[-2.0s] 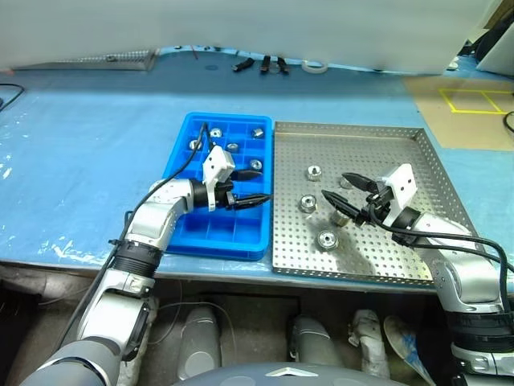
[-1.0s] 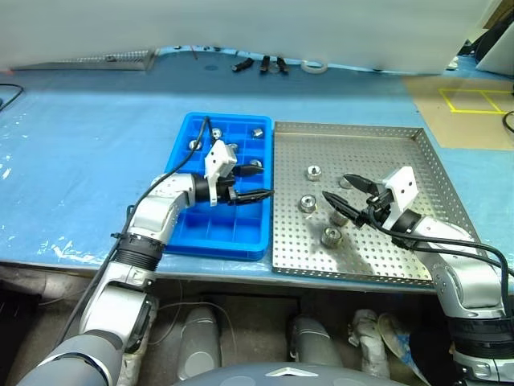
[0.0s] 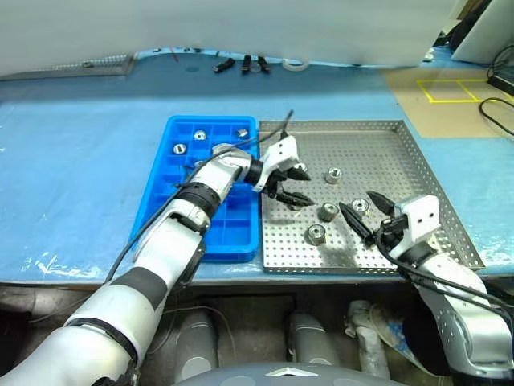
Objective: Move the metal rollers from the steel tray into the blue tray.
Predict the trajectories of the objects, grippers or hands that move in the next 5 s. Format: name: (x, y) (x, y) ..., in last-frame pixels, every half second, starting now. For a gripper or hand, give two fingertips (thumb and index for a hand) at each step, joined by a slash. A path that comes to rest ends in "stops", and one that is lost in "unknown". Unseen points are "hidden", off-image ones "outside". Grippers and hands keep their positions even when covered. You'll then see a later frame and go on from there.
metal roller: (295, 203) (284, 199) (278, 190) (273, 180) (255, 174) (223, 173) (200, 169) (197, 169) hidden hidden (126, 206)
metal roller: (316, 234) (304, 231) (301, 230) (298, 229) (304, 231) (334, 242) (345, 245) (345, 245) (334, 242) (309, 232) (284, 227)
metal roller: (328, 211) (316, 207) (311, 207) (306, 206) (313, 208) (345, 222) (356, 226) (355, 226) (356, 226) hidden hidden
metal roller: (360, 207) (345, 201) (340, 199) (335, 198) (336, 198) hidden hidden hidden hidden hidden (320, 192)
metal roller: (333, 175) (319, 171) (313, 170) (308, 169) (308, 170) hidden (369, 187) (370, 187) (358, 184) (324, 174) (293, 166)
metal roller: (300, 170) hidden hidden hidden (283, 169) (323, 175) hidden hidden hidden hidden (261, 166)
left gripper: (315, 203)/(311, 179) (296, 216)/(296, 191) (293, 205)/(294, 183) (290, 194)/(292, 175) (272, 185)/(272, 169) (240, 175)/(233, 163) (215, 166)/(205, 158) (225, 166)/(212, 152) (257, 184)/(248, 160) (290, 225)/(294, 199) (296, 249)/(308, 222)
right gripper: (339, 203)/(367, 191) (351, 216)/(384, 209) (344, 209)/(375, 200) (336, 202)/(367, 191) (314, 188)/(340, 172) (269, 185)/(285, 162) (254, 185)/(265, 159) (261, 182)/(274, 158) (286, 191)/(305, 169) (331, 215)/(361, 202) (360, 232)/(397, 224)

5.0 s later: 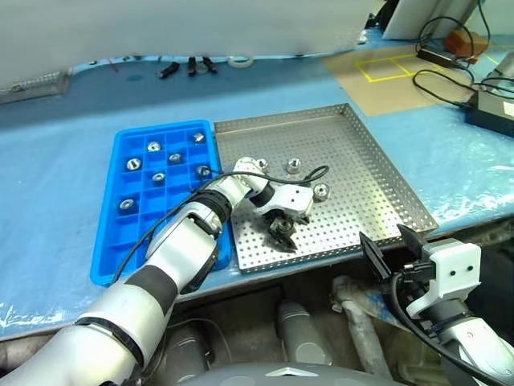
metal roller: (126, 206) (121, 212) (121, 213) (132, 207) (206, 177) (207, 175) (206, 174) (203, 174) hidden (157, 191) (138, 200)
metal roller: (284, 227) (280, 224) (284, 217) (271, 186) (212, 197) (203, 205) (194, 212) (188, 217) hidden (147, 239) (132, 251)
metal roller: hidden hidden hidden (296, 203) (365, 230) (365, 231) (362, 229) (356, 226) (343, 218) (318, 208) (301, 204)
metal roller: (320, 192) (314, 190) (313, 190) (324, 193) hidden hidden hidden hidden hidden (348, 202) (331, 193)
metal roller: (293, 166) (286, 166) (286, 165) (296, 167) hidden hidden hidden hidden hidden (329, 174) hidden
metal roller: (261, 166) (254, 166) (254, 166) hidden hidden (344, 179) (342, 178) hidden (316, 174) hidden (270, 166)
left gripper: (296, 249)/(308, 222) (288, 246)/(299, 221) (296, 235)/(302, 219) (288, 199)/(290, 182) (232, 199)/(224, 183) (229, 199)/(216, 181) (226, 198)/(208, 174) (246, 186)/(228, 160) (308, 190)/(300, 158) (331, 214)/(324, 183) (325, 218)/(315, 190)
right gripper: (360, 232)/(397, 224) (356, 227)/(393, 218) (352, 222)/(388, 211) (322, 190)/(351, 171) (263, 184)/(277, 159) (258, 189)/(269, 162) (257, 190)/(267, 163) (269, 191)/(283, 165) (308, 193)/(333, 174) (344, 212)/(379, 200) (353, 219)/(389, 209)

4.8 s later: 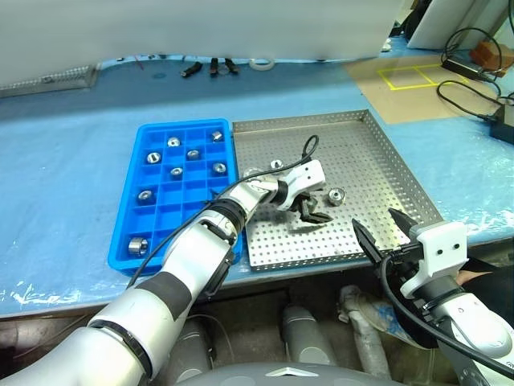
metal roller: (145, 196) (128, 206) (130, 206) (131, 206) (132, 207) hidden hidden (204, 174) hidden hidden hidden
metal roller: (138, 246) (123, 257) (125, 258) (126, 258) (127, 258) hidden (194, 220) hidden (189, 217) hidden hidden
metal roller: (308, 204) (292, 203) (295, 203) (293, 201) (275, 190) (244, 181) (221, 190) (219, 197) (217, 199) (206, 201) (205, 202)
metal roller: (337, 196) (323, 189) (324, 190) (325, 191) (337, 195) (353, 201) hidden hidden hidden hidden (379, 212)
metal roller: hidden hidden hidden (296, 166) (307, 169) (325, 173) hidden (374, 189) (368, 187) (353, 182) (350, 180)
metal roller: (276, 166) (260, 166) (262, 167) (263, 167) (275, 168) (314, 174) (345, 179) hidden hidden (318, 174) (315, 173)
left gripper: (333, 220)/(323, 190) (315, 216)/(304, 191) (312, 216)/(304, 196) (306, 214)/(301, 197) (289, 202)/(284, 185) (260, 190)/(253, 174) (239, 194)/(228, 180) (248, 192)/(234, 175) (280, 183)/(265, 159) (302, 188)/(286, 160) (303, 191)/(289, 163)
right gripper: (353, 219)/(389, 208) (353, 219)/(389, 209) (349, 215)/(384, 204) (343, 207)/(377, 195) (322, 194)/(352, 178) (284, 186)/(303, 163) (260, 188)/(273, 162) (271, 191)/(286, 166) (308, 189)/(328, 172) (347, 192)/(378, 182) (358, 201)/(388, 195)

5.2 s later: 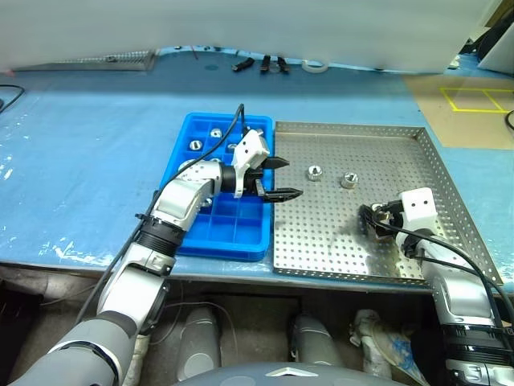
metal roller: hidden hidden hidden (206, 174) (210, 172) (209, 172) (195, 176) (178, 181) hidden hidden hidden
metal roller: hidden hidden (170, 225) (190, 216) (194, 214) (194, 215) hidden hidden hidden hidden hidden
metal roller: (206, 202) (206, 202) hidden (225, 199) (230, 197) (228, 198) hidden hidden (202, 203) hidden hidden
metal roller: (378, 212) (379, 212) (324, 175) (267, 170) (259, 166) (255, 181) hidden hidden hidden hidden hidden
metal roller: (349, 180) (349, 180) hidden hidden (381, 193) (378, 191) (364, 185) (347, 178) (347, 177) (343, 176) (339, 166)
metal roller: (315, 173) (315, 173) (315, 173) hidden hidden (341, 179) (327, 175) (308, 171) stops
left gripper: (304, 192)/(290, 163) (301, 193)/(288, 164) (271, 198)/(260, 168) (226, 204)/(206, 179) (223, 207)/(201, 184) (234, 203)/(211, 180) (261, 199)/(242, 174) (294, 194)/(279, 167) (292, 194)/(278, 166) (290, 195)/(275, 167) (284, 201)/(270, 173)
right gripper: (361, 207)/(387, 203) (369, 208)/(384, 203) (306, 176)/(320, 166) (254, 179)/(262, 162) (248, 173)/(259, 158) (244, 182)/(259, 161) (280, 175)/(298, 160) (322, 166)/(343, 161) (331, 170)/(351, 162) (333, 174)/(349, 165) (325, 165)/(342, 157)
human hand: outside outside outside outside outside outside outside (468, 322)/(465, 314) (468, 323)/(459, 314) (474, 306)/(465, 308) (486, 293)/(473, 293)

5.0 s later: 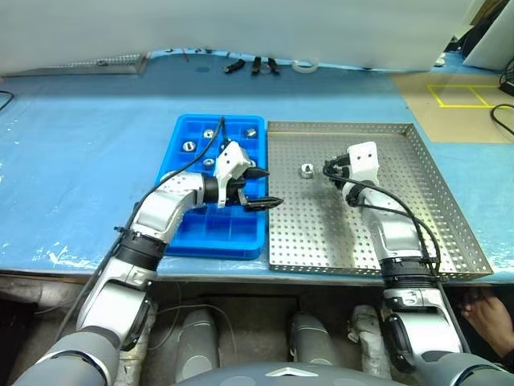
metal roller: hidden hidden (212, 172) (213, 171) hidden hidden hidden hidden hidden hidden (199, 173)
metal roller: hidden (177, 223) (196, 214) (198, 214) hidden (189, 216) hidden hidden hidden hidden hidden
metal roller: hidden hidden (231, 197) (232, 196) (229, 196) (220, 198) (203, 201) hidden hidden hidden (219, 198)
metal roller: hidden (236, 181) (256, 180) (256, 180) (253, 180) (248, 179) hidden hidden hidden hidden (243, 180)
metal roller: (339, 166) (285, 165) (258, 200) (251, 215) (246, 222) (236, 228) (222, 231) (223, 230) (225, 230) (229, 229) (235, 228)
metal roller: (307, 170) hidden hidden (346, 181) hidden hidden (313, 172) (313, 174) (302, 174) (284, 175) (278, 171)
left gripper: (284, 201)/(270, 173) (247, 212)/(232, 187) (226, 229)/(205, 205) (232, 227)/(212, 203) (245, 214)/(226, 190) (266, 197)/(250, 171) (288, 192)/(274, 166) (281, 198)/(266, 170) (270, 203)/(255, 176) (255, 211)/(239, 185) (243, 217)/(225, 191)
right gripper: (325, 165)/(342, 157) (272, 171)/(281, 156) (245, 211)/(248, 193) (241, 221)/(245, 203) (252, 200)/(263, 178) (275, 172)/(296, 152) (296, 163)/(319, 154) (298, 170)/(317, 160) (289, 174)/(303, 163) (270, 180)/(280, 166) (264, 178)/(275, 164)
human hand: (486, 293)/(473, 293) (494, 312)/(482, 312) outside outside outside outside (463, 324)/(456, 318) (465, 328)/(453, 322) (417, 316)/(401, 310) (329, 289)/(314, 278) (260, 249)/(248, 234)

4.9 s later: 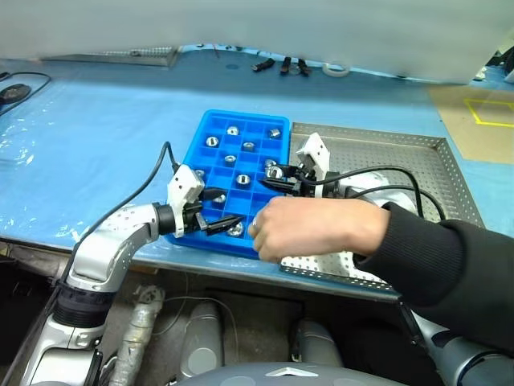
metal roller: (234, 228) (236, 228) hidden (233, 229) (278, 235) hidden hidden hidden hidden hidden (353, 199)
metal roller: (274, 173) (294, 167) (300, 168) (302, 168) (304, 168) (297, 172) (280, 183) (262, 193) (263, 200) (267, 204) hidden
left gripper: (243, 217)/(226, 191) (244, 214)/(225, 189) (246, 211)/(228, 186) (249, 209)/(232, 183) (252, 211)/(237, 184) (250, 213)/(235, 186) (242, 214)/(225, 188) (234, 215)/(215, 191) (234, 213)/(216, 188) (245, 210)/(228, 185) (279, 208)/(266, 180)
right gripper: (259, 180)/(269, 166) (280, 170)/(295, 159) (286, 170)/(301, 161) (288, 170)/(303, 162) (288, 169)/(305, 162) (282, 174)/(297, 166) (265, 187)/(277, 176) (248, 200)/(257, 186) (251, 202)/(260, 184) (271, 191)/(287, 170) (327, 187)/(352, 178)
human hand: (265, 253)/(251, 236) (244, 238)/(237, 229) (240, 242)/(231, 234) (238, 239)/(229, 231) (279, 238)/(269, 229) (343, 254)/(333, 243) (425, 282)/(413, 266) (506, 310)/(494, 289) outside outside outside

